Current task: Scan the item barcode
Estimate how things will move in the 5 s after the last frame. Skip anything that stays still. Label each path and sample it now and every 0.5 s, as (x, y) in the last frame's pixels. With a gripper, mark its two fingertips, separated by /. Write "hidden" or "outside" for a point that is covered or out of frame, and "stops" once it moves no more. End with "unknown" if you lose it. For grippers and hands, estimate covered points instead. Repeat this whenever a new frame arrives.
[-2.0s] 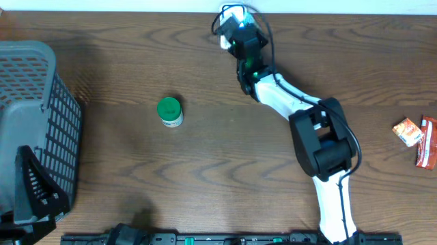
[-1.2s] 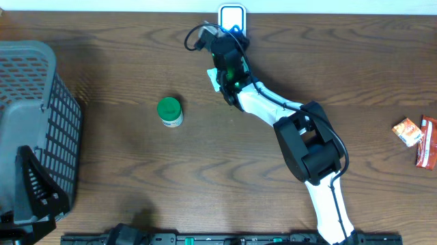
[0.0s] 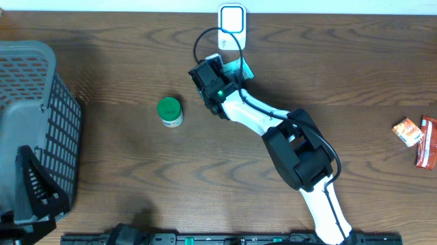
light teal wipes packet: (230, 75) (229, 73) (229, 73) (227, 71) (241, 73) (250, 77) (254, 79) (261, 73) (266, 68) stops
robot's left gripper: outside/(23, 146) outside/(23, 146) outside/(24, 145) outside/(28, 145) outside/(35, 144) outside/(35, 144) outside/(36, 144) outside/(36, 144) outside/(41, 143) outside/(50, 139) outside/(49, 139)
robot's right gripper: (211, 86)/(238, 77) (197, 80)/(223, 93) (199, 71)/(223, 89) (206, 63)/(222, 81) (231, 80)/(231, 80) (243, 91)/(243, 91) (226, 76)/(252, 93) (234, 68)/(252, 90) (231, 65)/(246, 90) (246, 49)/(246, 49) (261, 52)/(261, 52)

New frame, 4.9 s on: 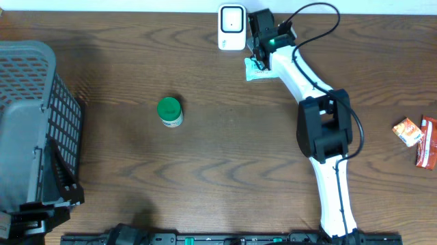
light teal wipes packet: (266, 67) (271, 80) (277, 82) (277, 82) (277, 82) (272, 92) (260, 105) (255, 108) (255, 105) (253, 99) (251, 92)
robot's left gripper: outside/(49, 139) outside/(48, 139) outside/(48, 139) outside/(40, 139) outside/(39, 139) outside/(39, 139) outside/(39, 139) outside/(39, 139) outside/(39, 139) outside/(39, 139) outside/(44, 139)
robot's right gripper: (262, 46)/(262, 46) (261, 75)/(261, 75) (252, 61)/(284, 69) (261, 82)/(291, 78) (262, 84)/(290, 80) (272, 90)/(284, 88) (252, 102)/(262, 102) (247, 107)/(275, 110) (250, 115)/(278, 118) (249, 108)/(277, 101) (253, 104)/(275, 84)

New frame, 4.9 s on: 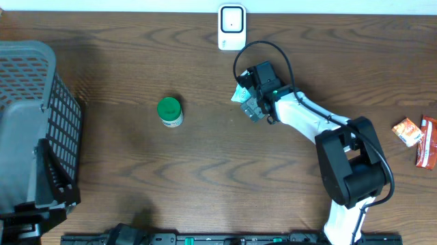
light teal wipes packet: (251, 93) (253, 90) (251, 87) (238, 117) (236, 118) (230, 128) (226, 123) (228, 96) (231, 65) (234, 33) (285, 50)
robot's left gripper: outside/(42, 139) outside/(47, 139) outside/(51, 139) outside/(68, 143) (22, 159)/(88, 157) (35, 169)/(96, 170) stops
robot's right gripper: (252, 107)/(274, 87) (256, 103)/(276, 87) (258, 97)/(261, 95) (242, 126)/(243, 125) (238, 124)/(238, 125) (231, 136)/(231, 138) (229, 133)/(229, 134) (226, 98)/(228, 98) (251, 30)/(253, 30) (236, 37)/(239, 37) (275, 56)/(278, 56)

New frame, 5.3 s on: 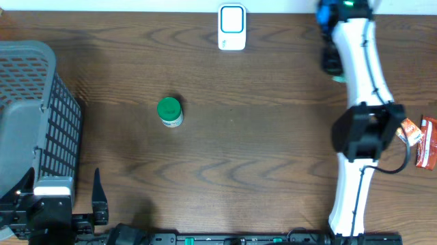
light teal wipes packet: (339, 67) hidden (416, 128) stops
small jar with green lid: (170, 112) (170, 112) (170, 112) (170, 112) (170, 112) (170, 112) (170, 112) (171, 114) (194, 117) (234, 111) (251, 107)
robot's right gripper: (346, 74)/(349, 74) (408, 123)/(430, 131) (362, 38)/(394, 59) (173, 86)/(208, 85) (164, 92)/(190, 114) (168, 89)/(180, 118) (162, 97)/(172, 126) (167, 109)/(174, 126) (182, 119)/(198, 130) (228, 115)/(247, 114) (237, 113)/(263, 97)

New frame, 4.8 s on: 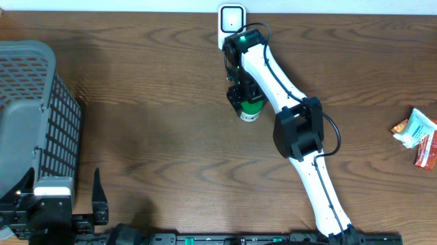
small jar with green lid: (251, 107) (251, 107) (250, 108) (250, 116) (252, 122) (254, 128) (255, 130) (255, 130) (254, 132) (251, 126) (248, 113)
robot's right gripper: (240, 115)/(260, 106) (225, 96)/(258, 86) (242, 104)/(274, 111) (235, 102)/(265, 110) (233, 105)/(263, 112) (248, 111)/(280, 122) (236, 117)/(269, 118) (243, 127)/(274, 120) (240, 138)/(265, 131) (240, 140)/(259, 135) (228, 128)/(249, 128)

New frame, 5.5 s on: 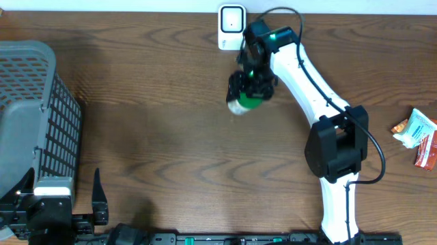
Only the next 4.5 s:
small jar with green lid: (244, 100) (247, 37) (242, 23) (241, 24) (299, 40) (390, 74) (391, 101) (388, 107) (393, 102) (386, 105)
robot's right gripper: (229, 96)/(248, 97) (233, 22)/(253, 20) (229, 5)/(248, 2) (230, 15)/(248, 11) (274, 45)/(295, 36) (387, 72)/(410, 79) (379, 102)/(397, 113) (377, 107)/(394, 118) (392, 75)/(423, 96) (406, 25)/outside

